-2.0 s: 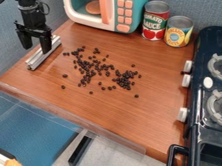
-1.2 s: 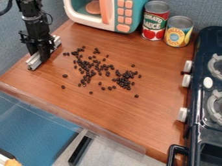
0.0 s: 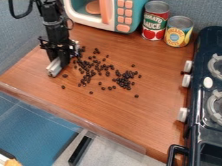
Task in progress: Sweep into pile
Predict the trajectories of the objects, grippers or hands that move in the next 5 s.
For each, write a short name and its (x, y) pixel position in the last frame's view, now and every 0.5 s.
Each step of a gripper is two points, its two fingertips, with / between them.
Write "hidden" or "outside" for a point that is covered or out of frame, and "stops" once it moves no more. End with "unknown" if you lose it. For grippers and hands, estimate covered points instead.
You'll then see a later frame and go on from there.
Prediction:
silver metal bar: (63, 58) (73, 62) (85, 68) (98, 71) (112, 74) (105, 62) (84, 39) (73, 37) (68, 37) (59, 40) (60, 45)
black beans: (102, 72) (104, 73) (109, 75) (117, 77) (125, 80) (129, 82) stops
black robot gripper: (54, 63)/(65, 67) (64, 67)/(74, 71) (76, 73)/(86, 78) (89, 77)/(100, 81) (102, 80)/(113, 84) (96, 67)/(107, 71) (74, 42)/(86, 47) (63, 39)/(73, 45) (59, 40)/(68, 46) (50, 43)/(59, 49) (51, 48)/(59, 53)

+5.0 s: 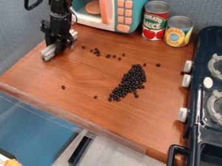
silver metal bar: (60, 45) (72, 52) (90, 55) (103, 57) (111, 63) (115, 66) (106, 54) (74, 43) (50, 48) (49, 58) (47, 68)
black robot gripper: (51, 48)/(59, 53) (63, 56)/(72, 62) (80, 59)/(88, 65) (94, 61)/(102, 67) (101, 66)/(109, 73) (105, 69)/(113, 76) (96, 58)/(104, 64) (63, 47)/(71, 54) (39, 52)/(48, 58) (38, 63)/(48, 68) (38, 75)/(48, 78)

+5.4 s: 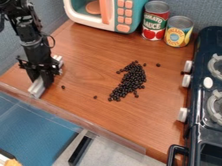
silver metal bar: (46, 76) (59, 80) (67, 80) (89, 80) (99, 81) (109, 81) (119, 81) (106, 74) (86, 48) (73, 37) (70, 32)
black robot gripper: (37, 84)/(48, 87) (50, 88)/(62, 91) (59, 89)/(71, 91) (81, 89)/(93, 91) (92, 89)/(104, 90) (104, 90)/(116, 90) (115, 90)/(127, 89) (101, 84)/(114, 83) (76, 56)/(90, 55) (63, 42)/(75, 44) (61, 35)/(71, 39)

